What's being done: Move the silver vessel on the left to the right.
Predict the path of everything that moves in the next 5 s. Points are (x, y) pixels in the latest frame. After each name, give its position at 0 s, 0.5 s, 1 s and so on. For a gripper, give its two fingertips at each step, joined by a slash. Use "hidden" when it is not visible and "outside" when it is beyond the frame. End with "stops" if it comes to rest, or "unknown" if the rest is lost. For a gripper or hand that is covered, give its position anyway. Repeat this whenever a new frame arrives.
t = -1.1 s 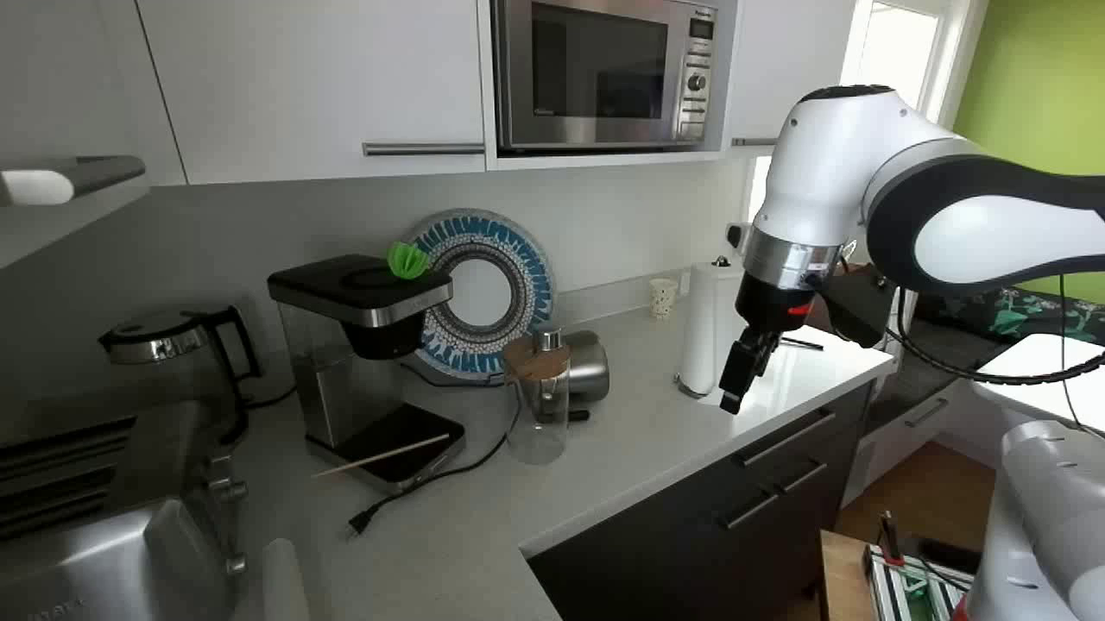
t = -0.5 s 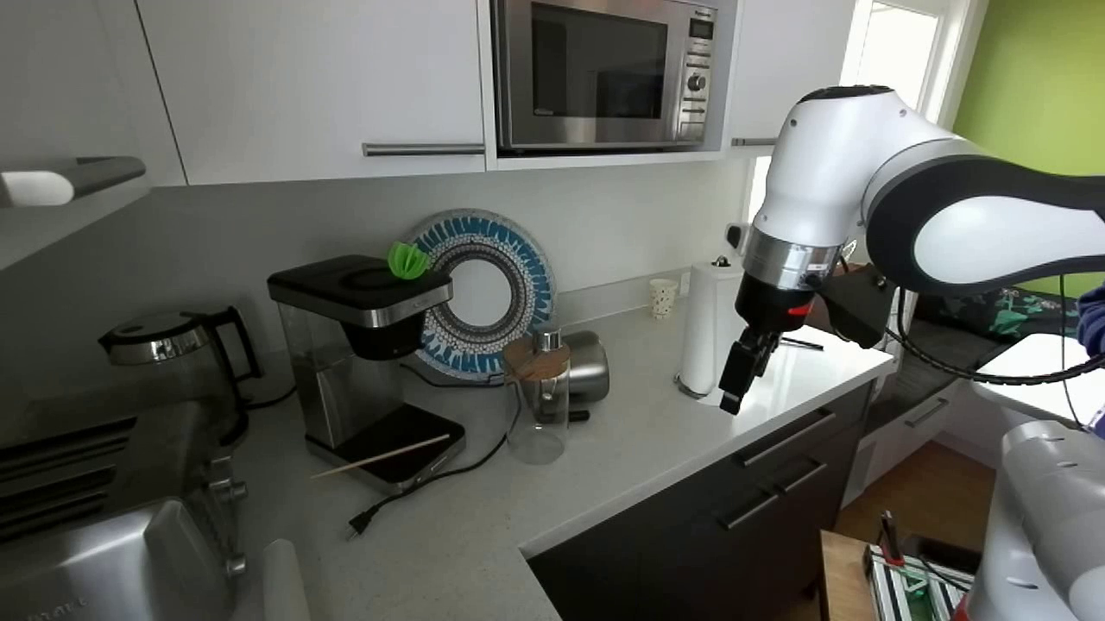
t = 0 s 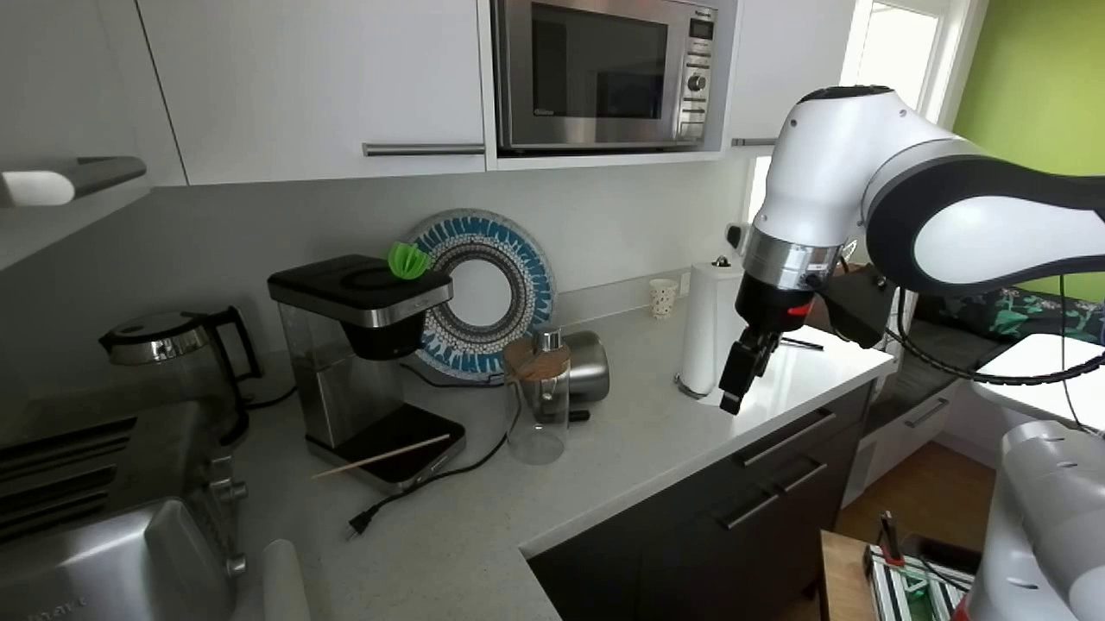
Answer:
gripper: (751, 374)/(728, 409) (751, 374)/(728, 409) (751, 374)/(728, 409) (751, 374)/(728, 409) (751, 374)/(728, 409) (707, 387)/(685, 423) (590, 480)/(571, 537) (561, 498)/(536, 560) outside outside outside

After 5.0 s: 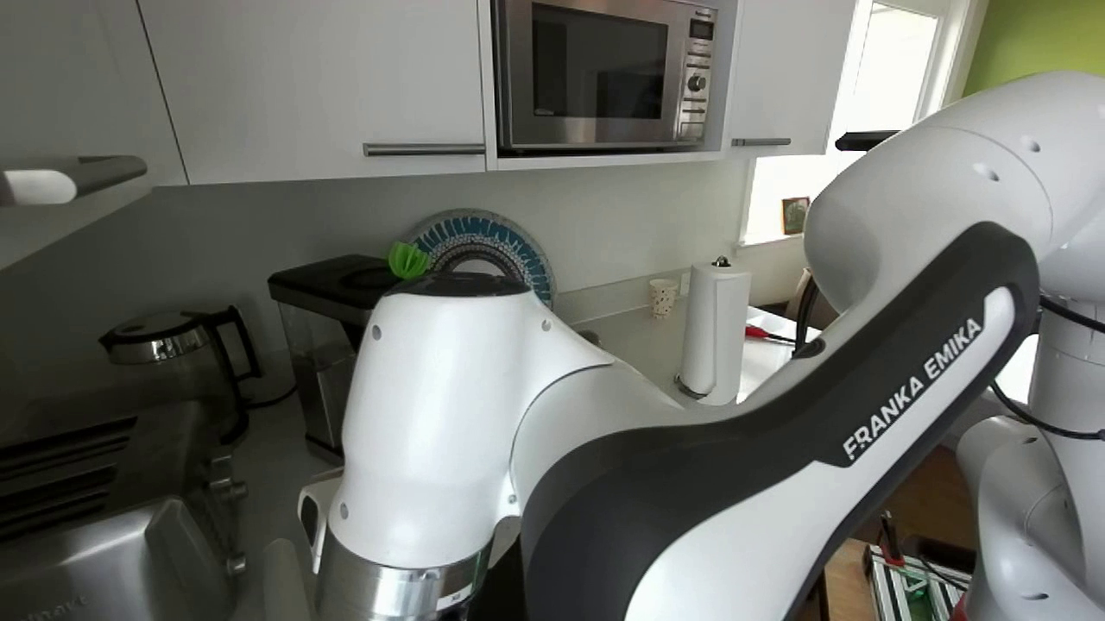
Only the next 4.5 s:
silver metal vessel: hidden hidden (356, 619) (413, 575) (470, 531) (471, 511) (472, 491) (470, 473) stops
gripper: outside outside (382, 611)/(380, 614) (477, 504)/(474, 505) (494, 477)/(492, 478) (492, 445)/(490, 445) (495, 444)/(492, 444) (496, 435)/(493, 435) (490, 433)/(488, 432) (498, 418)/(467, 415)

